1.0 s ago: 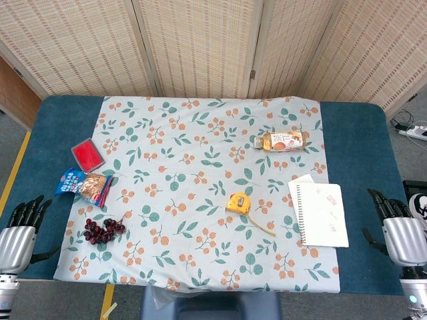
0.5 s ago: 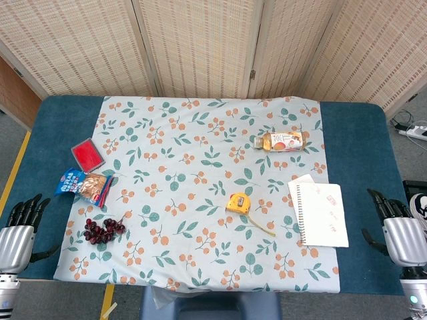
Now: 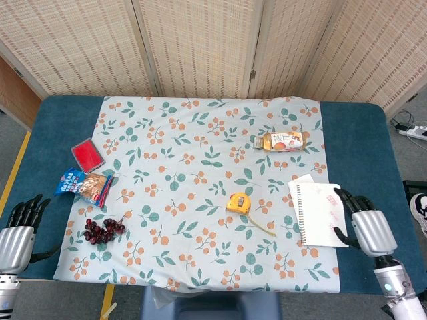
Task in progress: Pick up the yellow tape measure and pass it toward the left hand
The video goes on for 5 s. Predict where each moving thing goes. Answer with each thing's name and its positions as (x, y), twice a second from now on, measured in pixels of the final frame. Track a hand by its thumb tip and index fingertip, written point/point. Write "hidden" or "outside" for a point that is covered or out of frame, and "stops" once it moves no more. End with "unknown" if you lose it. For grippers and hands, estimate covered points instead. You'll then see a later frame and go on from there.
yellow tape measure: (238, 203) (238, 203) (238, 203) (239, 201) (239, 201) (238, 201) (229, 198) (213, 194) (196, 197) (191, 201) (191, 202)
left robot hand: (61, 245)/(50, 199) (61, 246)/(51, 199) (61, 247)/(51, 200) (60, 249)/(50, 201) (59, 247)/(48, 200) (60, 246)/(49, 199) (98, 228)/(88, 181) (151, 212)/(148, 162) (186, 215)/(190, 165) (192, 213)/(198, 164) (191, 211)/(197, 164)
right robot hand: (335, 227)/(334, 189) (277, 226)/(265, 188) (247, 219)/(234, 182) (241, 211)/(230, 175) (241, 211)/(229, 178) (238, 211)/(230, 190) (227, 209)/(222, 186) (209, 205)/(208, 181) (192, 209)/(192, 184) (188, 214)/(186, 188) (187, 214)/(186, 189)

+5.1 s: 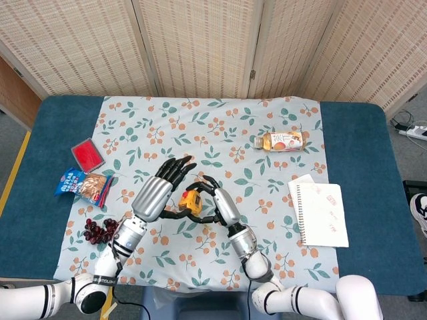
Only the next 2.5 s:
yellow tape measure: (191, 202) (193, 201) (194, 201) (195, 199) (197, 198) (198, 197)
left robot hand: (190, 211)/(196, 164) (184, 207)/(190, 161) (182, 203)/(188, 168) (180, 197)/(186, 180) (175, 194)/(181, 188) (173, 193)/(177, 192)

